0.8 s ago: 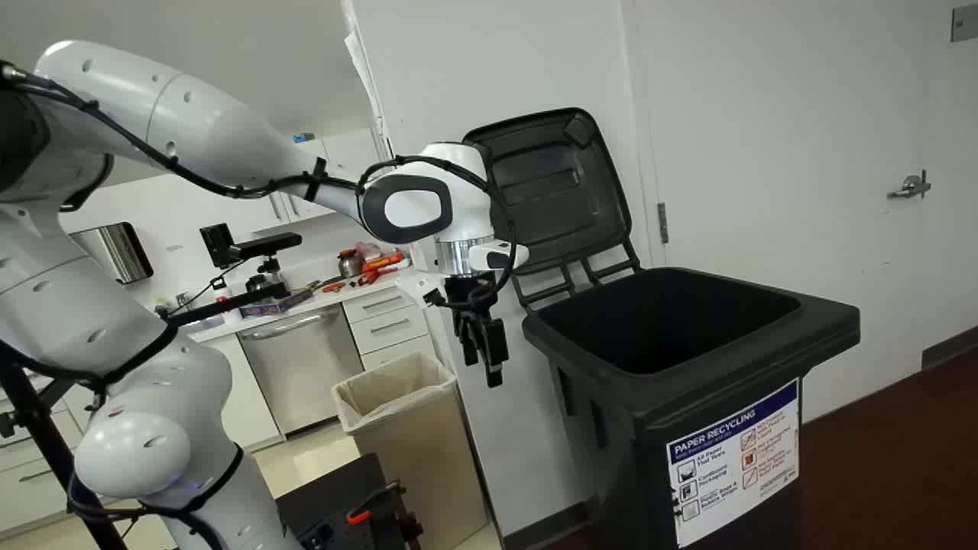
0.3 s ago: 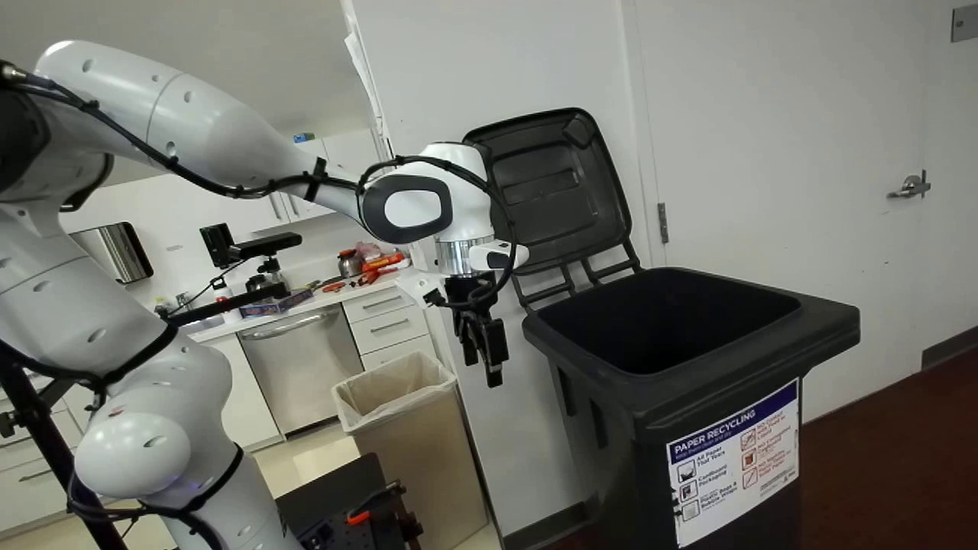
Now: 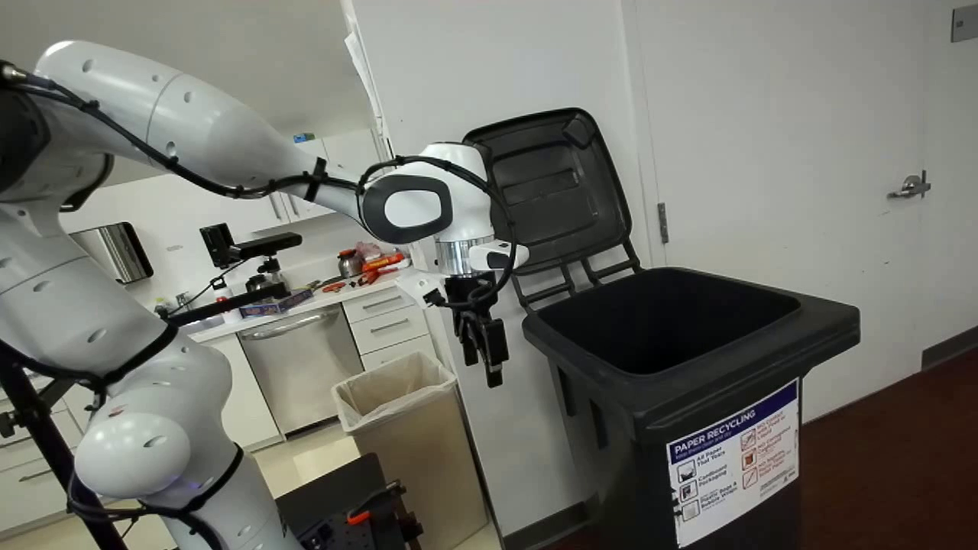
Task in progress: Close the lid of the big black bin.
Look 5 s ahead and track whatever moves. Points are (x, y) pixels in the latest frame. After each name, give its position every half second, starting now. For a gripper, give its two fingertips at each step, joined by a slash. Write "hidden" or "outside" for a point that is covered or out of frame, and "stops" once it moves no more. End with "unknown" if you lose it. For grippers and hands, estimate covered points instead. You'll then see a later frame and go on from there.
gripper: (497, 384)/(474, 365) (500, 352)/(474, 341) (474, 258)/(447, 265) (471, 233)/(444, 244) (470, 211)/(444, 224) (464, 186)/(439, 199) (470, 173)/(446, 187) (476, 171)/(453, 186) (477, 171)/(463, 181) (474, 173)/(468, 177) (476, 168)/(471, 171)

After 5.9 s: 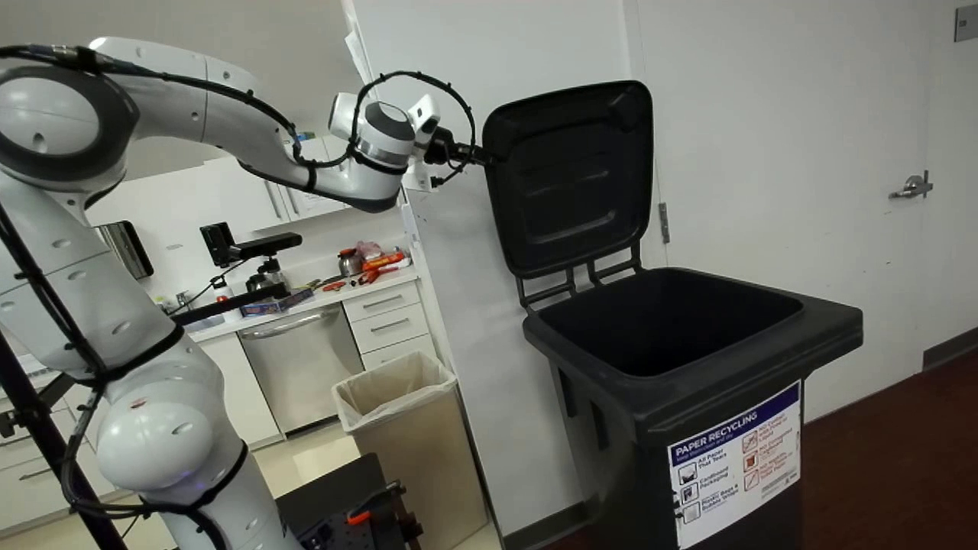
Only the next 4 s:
black bin lid: (569, 180) (587, 185) (607, 199) (625, 218) (636, 234) (649, 252) (663, 271) (665, 292) (666, 313)
gripper: (494, 163)/(489, 163) (509, 172)/(504, 171) (529, 194)/(524, 189) (546, 220)/(541, 213) (558, 238)/(554, 230) (568, 260)/(565, 250) (577, 293)/(576, 273) (555, 396)/(563, 352) (538, 379)/(540, 339)

